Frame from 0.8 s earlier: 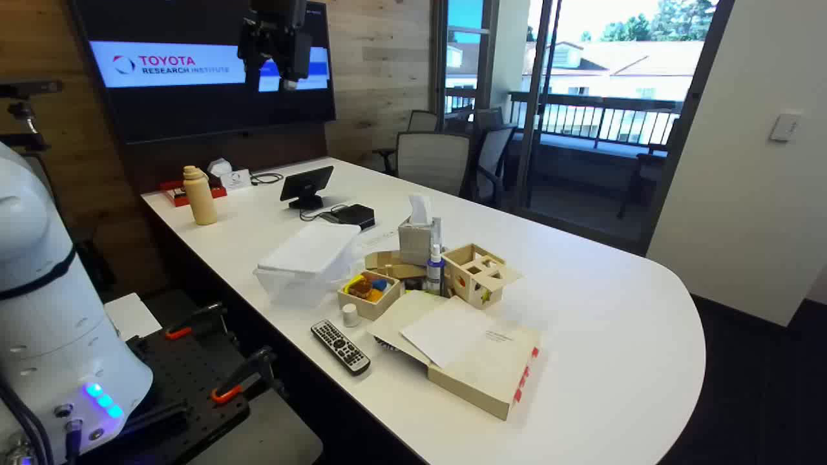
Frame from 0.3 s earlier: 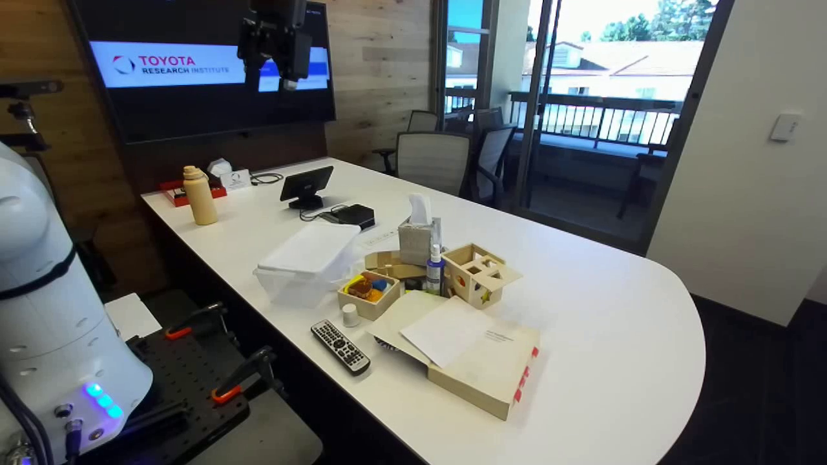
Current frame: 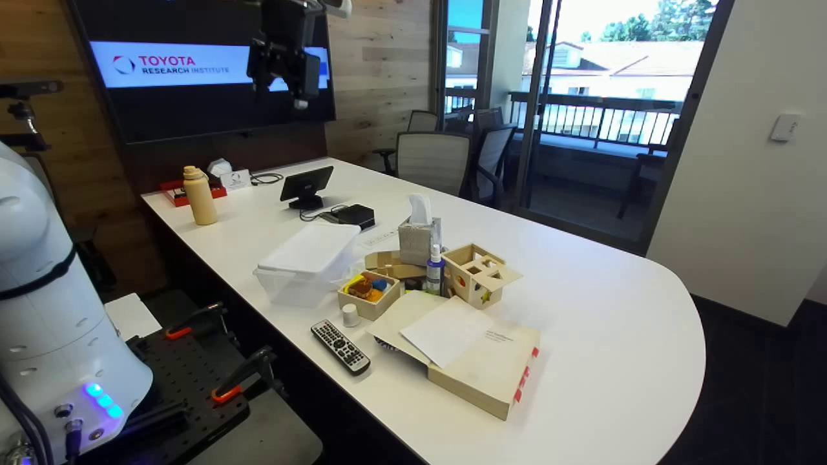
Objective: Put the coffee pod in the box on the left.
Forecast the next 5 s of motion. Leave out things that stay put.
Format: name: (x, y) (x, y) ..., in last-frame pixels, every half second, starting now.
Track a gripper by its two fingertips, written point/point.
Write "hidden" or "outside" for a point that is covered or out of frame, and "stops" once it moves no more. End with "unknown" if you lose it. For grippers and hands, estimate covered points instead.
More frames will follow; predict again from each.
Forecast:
white coffee pod: (350, 315) (350, 315) (350, 315) (350, 315) (350, 315) (350, 315) (350, 315) (347, 315) (347, 308) (352, 296) (363, 287)
gripper: (295, 121)/(263, 108) (329, 223)/(298, 208) (334, 281)/(305, 264) (342, 299)/(314, 284) (355, 310)/(326, 298) (356, 318)/(328, 306) (357, 322)/(330, 311) (355, 321)/(337, 314) (355, 318)/(342, 313) (362, 293)/(350, 289) (370, 271)/(357, 269)

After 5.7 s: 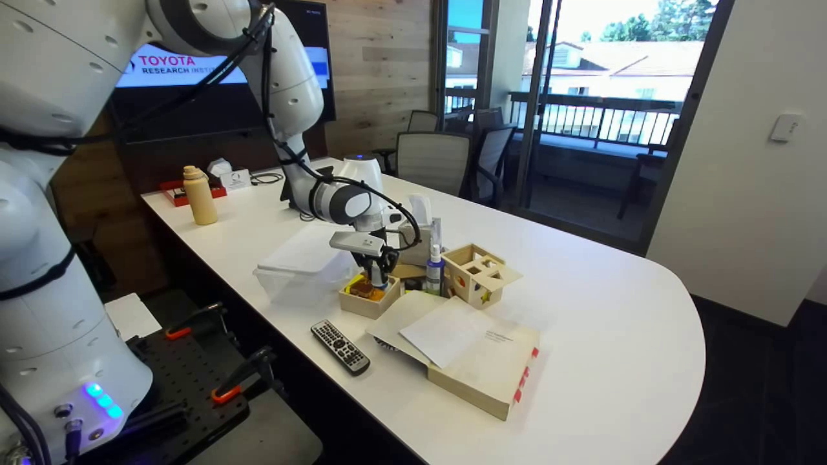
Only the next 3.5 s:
white coffee pod: (377, 274) (377, 276) (377, 278) (376, 280) (371, 283) stops
gripper: (385, 280)/(373, 278) (390, 291)/(378, 288) (389, 288)/(377, 285) (386, 286)/(374, 283) (385, 290)/(368, 285) (386, 292)/(358, 283) (392, 282)/(365, 273) (397, 256)/(369, 246)

